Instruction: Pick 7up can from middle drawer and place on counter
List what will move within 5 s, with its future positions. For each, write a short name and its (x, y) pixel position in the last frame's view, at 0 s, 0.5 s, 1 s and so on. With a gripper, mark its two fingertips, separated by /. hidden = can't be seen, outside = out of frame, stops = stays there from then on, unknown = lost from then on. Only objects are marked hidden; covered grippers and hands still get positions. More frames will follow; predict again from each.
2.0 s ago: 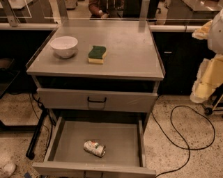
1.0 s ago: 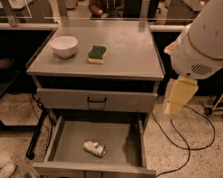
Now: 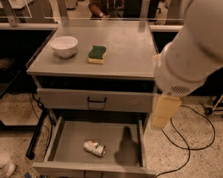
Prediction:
robot gripper: (157, 128)/(154, 59) (145, 144)/(139, 81) (140, 151)/(134, 92) (129, 155)/(125, 101) (118, 160)/(116, 111) (111, 162)/(112, 117) (108, 162)/(110, 119) (107, 159)/(111, 120) (107, 158)/(111, 121) (108, 158)/(112, 121) (109, 159)/(115, 124)

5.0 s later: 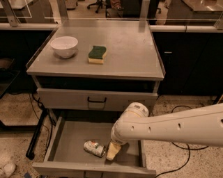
robot gripper: (109, 159)/(115, 124) (109, 161)/(117, 124) (109, 162)/(118, 125) (107, 162)/(116, 127) (102, 160)/(111, 128) (99, 162)/(109, 130) (92, 164)/(103, 132) (92, 163)/(102, 132) (92, 160)/(100, 130) (94, 157)/(102, 131) (96, 157)/(103, 132)

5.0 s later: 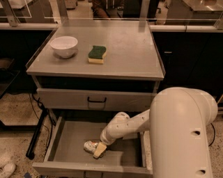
7up can: (94, 148) (94, 148) (94, 148) (94, 148) (95, 147) (95, 146) (95, 145) (95, 144) (95, 144) (97, 141) (98, 140)
robot gripper: (96, 157)/(103, 132) (95, 160)/(103, 134) (94, 161)/(101, 133) (94, 161)/(101, 134) (95, 157)/(101, 138) (97, 152)/(100, 141) (97, 152)/(101, 141) (97, 151)/(101, 141) (97, 151)/(101, 140) (99, 149)/(104, 138) (100, 147)/(105, 137)

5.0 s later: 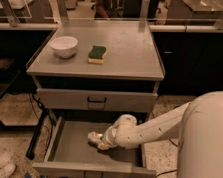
7up can: (98, 140) (106, 135) (110, 133) (111, 130) (114, 126) (118, 124) (121, 121) (126, 118) (130, 113) (133, 108) (138, 100)
robot gripper: (100, 147)/(105, 137) (107, 143)/(114, 132) (109, 141)/(117, 130) (110, 139)/(120, 127) (114, 136)/(125, 123) (117, 134)/(129, 121) (120, 132)/(132, 119) (124, 129)/(137, 117) (127, 124)/(141, 113) (129, 119)/(144, 108) (133, 111)/(149, 102)

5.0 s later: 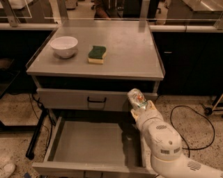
7up can: (138, 100) (139, 100) (141, 97) (144, 93) (146, 87) (151, 76) (153, 72) (158, 63) (158, 58) (157, 55) (155, 53)
robot gripper: (133, 111)/(149, 102) (134, 111)/(150, 101) (135, 107)/(153, 98) (138, 103)/(155, 93) (139, 96)/(158, 87) (143, 86)/(164, 78) (144, 82)/(166, 74) (148, 73)/(170, 67) (148, 68)/(170, 63) (146, 65)/(168, 61) (144, 62)/(166, 59)

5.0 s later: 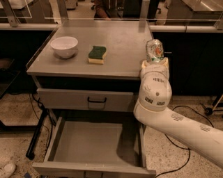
7up can: (155, 53) (153, 54) (153, 51) (153, 48) (155, 50) (154, 50) (152, 48) (153, 48) (151, 47) (146, 49) (141, 51)
robot gripper: (144, 62)/(166, 59) (143, 62)/(164, 59) (143, 60)/(164, 57) (143, 58)/(164, 54) (144, 59)/(165, 56) (143, 59)/(165, 57) (141, 58)/(162, 54) (143, 58)/(163, 53) (143, 59)/(162, 50) (141, 61)/(158, 49) (138, 64)/(153, 50)

